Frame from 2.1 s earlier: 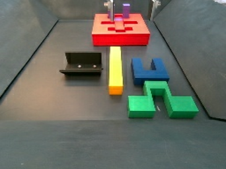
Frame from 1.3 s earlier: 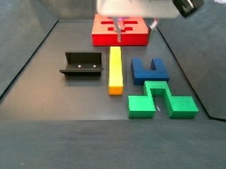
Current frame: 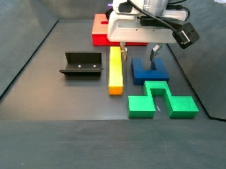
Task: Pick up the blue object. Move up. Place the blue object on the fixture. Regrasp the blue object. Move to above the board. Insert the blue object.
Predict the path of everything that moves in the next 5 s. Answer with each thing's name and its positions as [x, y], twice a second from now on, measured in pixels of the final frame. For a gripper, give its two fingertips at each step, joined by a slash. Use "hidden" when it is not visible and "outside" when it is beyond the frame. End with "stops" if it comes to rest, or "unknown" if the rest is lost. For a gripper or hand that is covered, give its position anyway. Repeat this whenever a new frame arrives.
blue U-shaped block: [150, 72] [150, 72] [151, 72] [153, 72] [154, 73] [154, 73] [157, 70] [158, 59] [148, 53] [132, 40] [120, 33]
gripper: [125, 59]/[149, 60] [125, 61]/[149, 62] [125, 64]/[148, 65] [132, 65]/[143, 65] [131, 65]/[142, 66] [132, 65]/[142, 65] [134, 62]/[145, 63] [135, 52]/[147, 53] [125, 43]/[137, 44] [112, 27]/[125, 29] [104, 18]/[117, 21]

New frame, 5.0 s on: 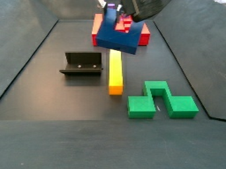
blue U-shaped block: [120, 33] [113, 29] [106, 35] [98, 41] [91, 46] [86, 49] [83, 54] [81, 56] stops
gripper: [104, 18]/[117, 21] [97, 13]/[110, 16] [91, 17]/[103, 18] [79, 27]/[92, 28] [73, 33]/[85, 34] [67, 37]/[79, 37] [64, 43]/[76, 43] [63, 44]/[74, 44] [50, 40]/[78, 41] [46, 34]/[73, 35] [46, 34]/[73, 34]

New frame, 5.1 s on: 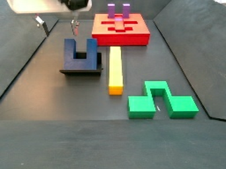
gripper: [47, 34]/[73, 34] [49, 32]/[75, 31] [51, 31]/[77, 31] [53, 42]/[78, 40] [54, 46]/[78, 44] [51, 50]/[75, 48] [55, 49]/[79, 49] [62, 48]/[73, 48] [62, 48]/[73, 47] [62, 47]/[73, 47] [64, 45]/[75, 44]

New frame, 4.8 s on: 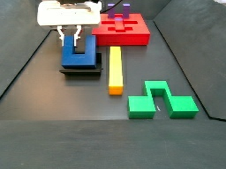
blue U-shaped block: [79, 53] hidden hidden hidden hidden hidden hidden hidden hidden hidden [116, 9]
gripper: [64, 47]/[75, 47] [55, 13]/[68, 13] outside outside outside outside outside outside outside outside outside

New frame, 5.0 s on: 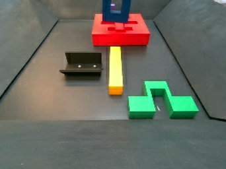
blue U-shaped block: [116, 9] [119, 14] [121, 15] [123, 16] [124, 16] [123, 16] [122, 16] [121, 16] [121, 17] [122, 19] [121, 20]
gripper: outside [104, 4]/[114, 6] [105, 5]/[115, 6] [108, 7]/[117, 8] [109, 7]/[118, 7] [106, 7]/[115, 8] [107, 7]/[117, 8] [107, 8]/[116, 9] [105, 8]/[114, 9] [107, 9]/[117, 10] [107, 13]/[116, 14]

